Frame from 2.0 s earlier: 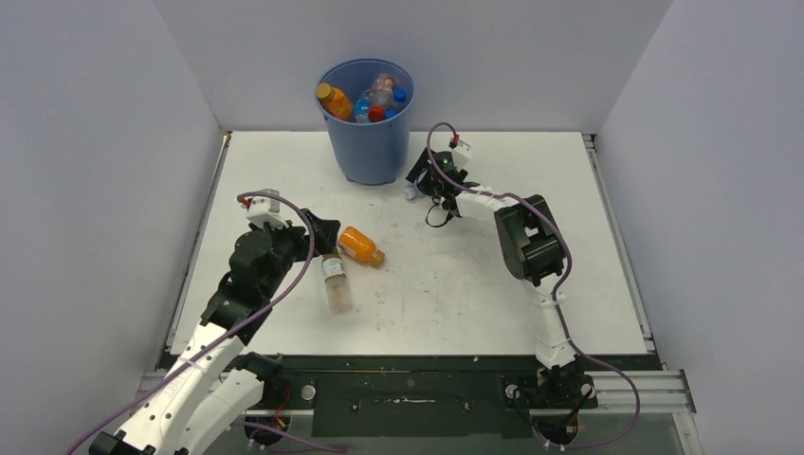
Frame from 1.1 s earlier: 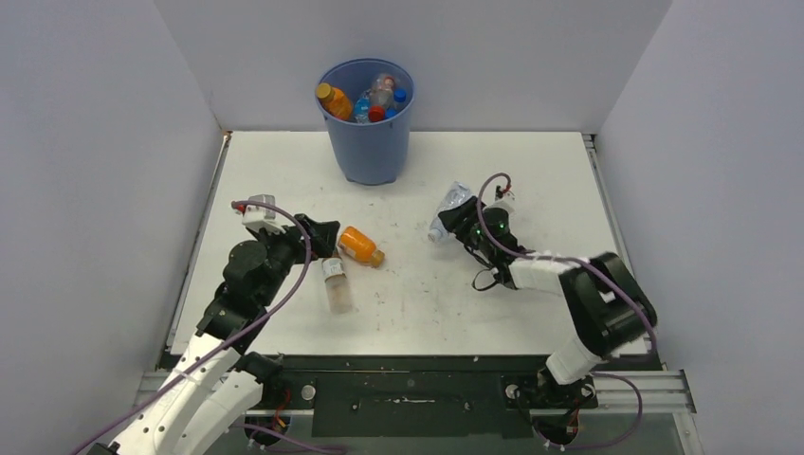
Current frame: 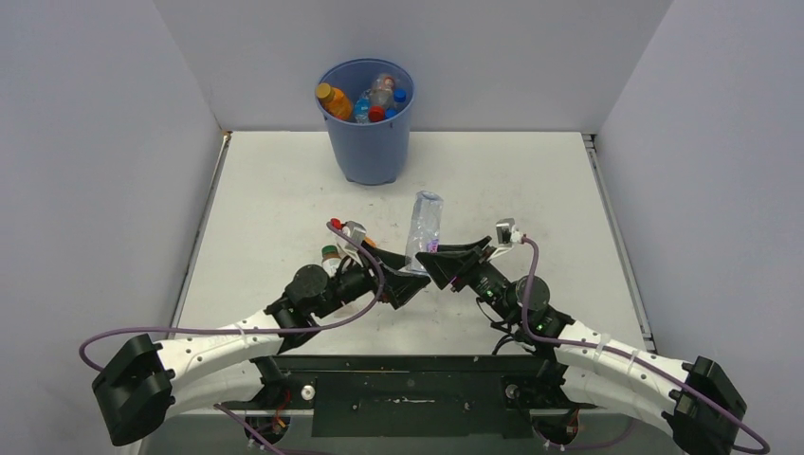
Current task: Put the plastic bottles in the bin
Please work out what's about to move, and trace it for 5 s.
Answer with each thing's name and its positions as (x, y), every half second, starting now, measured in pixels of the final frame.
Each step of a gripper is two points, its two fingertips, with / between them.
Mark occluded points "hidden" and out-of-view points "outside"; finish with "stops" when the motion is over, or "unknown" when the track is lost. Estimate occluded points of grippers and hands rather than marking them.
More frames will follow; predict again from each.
clear plastic bottle with white cap: (423, 233) (426, 230) (416, 228) (394, 226) (379, 237) (386, 259) (397, 260) (398, 260) (433, 229) (454, 227) (458, 225)
robot's left gripper: (411, 258)/(429, 277) (421, 263)/(429, 272) (407, 257)/(416, 269) (389, 248)/(401, 258) (352, 242)/(359, 260) (367, 243)/(363, 253) (385, 245)/(378, 251) (384, 243)/(375, 251) (362, 225)/(380, 265) (383, 169)/(400, 183) (424, 178)/(423, 188)
robot's right gripper: (419, 252)/(428, 246) (420, 251)/(429, 244) (421, 249)/(443, 236) (428, 255)/(452, 240) (454, 222)/(484, 203) (411, 262)/(436, 238) (408, 295)/(421, 272) (408, 296)/(412, 286) (442, 261)/(451, 247) stops

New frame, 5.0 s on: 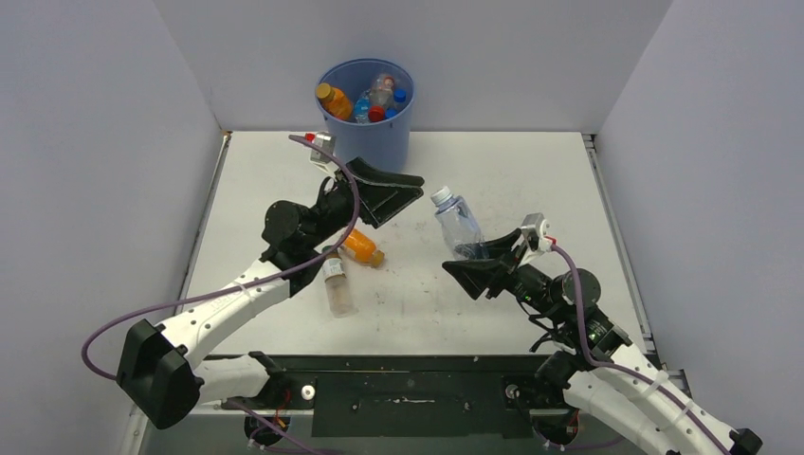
clear plastic bottle with white cap: (459, 225) (457, 226) (429, 184) (387, 119) (362, 77) (360, 87) (359, 96) stops
robot's left gripper: (423, 178)/(422, 188) (444, 193)/(445, 197) (450, 196)/(451, 199) (363, 118)/(368, 120) (340, 40)/(353, 43) (359, 66)/(370, 69) (358, 71)/(369, 74) (343, 73)/(377, 81) (310, 93)/(355, 100) (273, 211)/(313, 207) (269, 235)/(308, 232)
robot's right gripper: (445, 260)/(454, 246) (441, 260)/(450, 247) (436, 269)/(451, 247) (454, 261)/(476, 233) (460, 260)/(489, 243) (461, 257)/(491, 242) (458, 257)/(488, 243) (459, 259)/(489, 245) (452, 258)/(482, 245) (386, 288)/(414, 271) (363, 268)/(389, 247)

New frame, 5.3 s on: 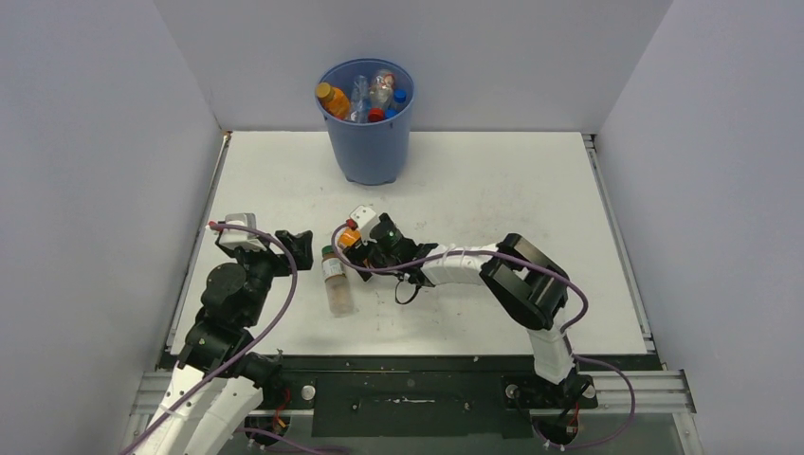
small orange juice bottle: (359, 246) (366, 251) (373, 255) (398, 265) (397, 278) (397, 285) (404, 288) (417, 284) (424, 278) (424, 270) (431, 276)
robot's left gripper: (270, 234)/(310, 231) (272, 234)/(311, 231) (275, 233)/(314, 232) (339, 237)/(366, 276) (383, 262)/(385, 304) (390, 255)/(388, 287) (394, 263)/(397, 289) (421, 282)/(432, 310) (431, 280)/(440, 304) (429, 276)/(439, 298) (407, 270)/(422, 304)
robot's right gripper: (358, 262)/(382, 239) (363, 260)/(375, 247) (383, 276)/(394, 264) (412, 293)/(424, 281) (407, 302)/(418, 289) (407, 308)/(416, 295) (399, 310)/(421, 279) (438, 291)/(454, 255) (422, 287)/(438, 252) (409, 286)/(421, 259) (420, 284)/(428, 267)

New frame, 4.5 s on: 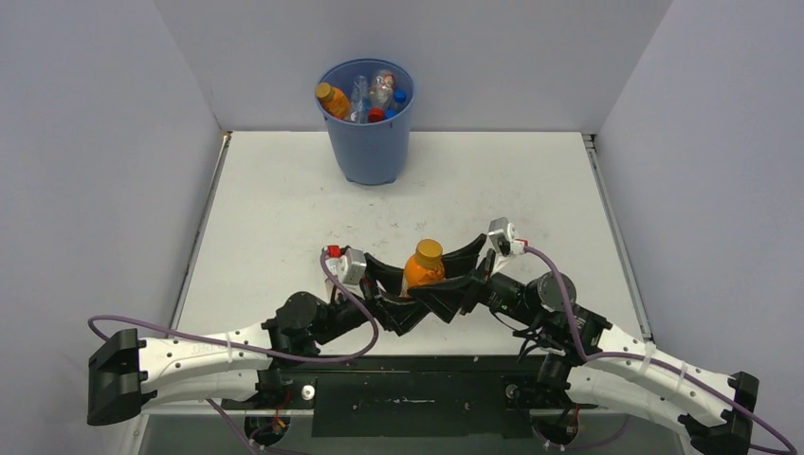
small orange juice bottle: (423, 269) (432, 277) (435, 283) (431, 284) (425, 259) (401, 183) (376, 79) (394, 81) (394, 88) (393, 95) (393, 96)
robot's left gripper: (429, 276)/(439, 298) (401, 267)/(416, 302) (410, 224)/(433, 258) (424, 243)/(445, 265) (438, 255)/(446, 266) (368, 129)/(381, 131) (357, 41)/(371, 41) (388, 62)/(401, 66) (382, 74)/(408, 83) (363, 49)/(400, 61) (390, 59)/(398, 60)
robot's right gripper: (410, 285)/(420, 262) (422, 284)/(432, 267) (421, 290)/(432, 273) (419, 290)/(430, 272) (419, 291)/(431, 272) (431, 287)/(453, 259) (431, 287)/(457, 264) (431, 288)/(457, 268) stops

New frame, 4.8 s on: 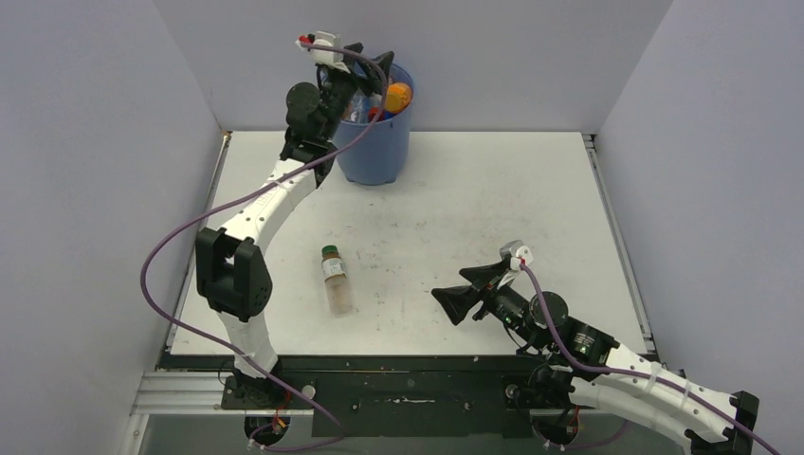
small orange juice bottle: (393, 97) (393, 95) (387, 92) (375, 89) (376, 102) stops
green-capped bottle with white label: (335, 279) (335, 279) (335, 279) (335, 279) (335, 279) (335, 279) (335, 279) (335, 279) (347, 279) (382, 279) (411, 286)
robot's left gripper: (363, 45)/(390, 52) (418, 79)/(422, 80) (398, 97)/(400, 97) (369, 94)/(378, 92) (305, 111)/(338, 108) (277, 220)/(311, 208) (265, 237)/(300, 225) (264, 238)/(298, 226) (265, 239)/(298, 227) (260, 240)/(295, 229) (339, 238)/(361, 247)
robot's right gripper: (432, 290)/(459, 270) (433, 289)/(459, 271) (433, 288)/(460, 270) (433, 288)/(459, 270) (425, 287)/(453, 269) (389, 297)/(417, 280) (326, 302)/(356, 284) (325, 298)/(358, 281) (347, 294)/(364, 286) (384, 302)/(401, 289) (411, 310)/(424, 294)

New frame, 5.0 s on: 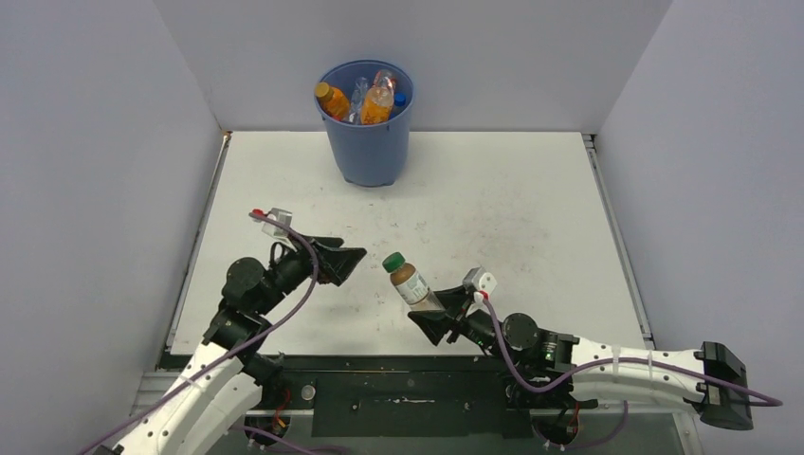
green-capped bottle with white label: (413, 287) (412, 288) (410, 289) (408, 289) (317, 115) (346, 83) (352, 83) (354, 92) (357, 101) hidden hidden
robot's left gripper: (343, 239)/(365, 248) (392, 257)/(403, 276) (397, 252)/(406, 264) (400, 251)/(406, 258) (284, 79)/(301, 81) (330, 49)/(346, 51) (338, 46)/(355, 50) (344, 55)/(372, 65) (334, 39)/(373, 48) (359, 48)/(401, 61) (370, 94)/(405, 111)
robot's right gripper: (410, 311)/(423, 295) (405, 311)/(416, 294) (403, 313)/(414, 295) (397, 318)/(419, 288) (419, 290)/(446, 264) (422, 294)/(452, 271) (424, 296)/(456, 274) (426, 295)/(457, 274) (425, 296)/(456, 274) (426, 296)/(457, 275) (432, 294)/(464, 274)

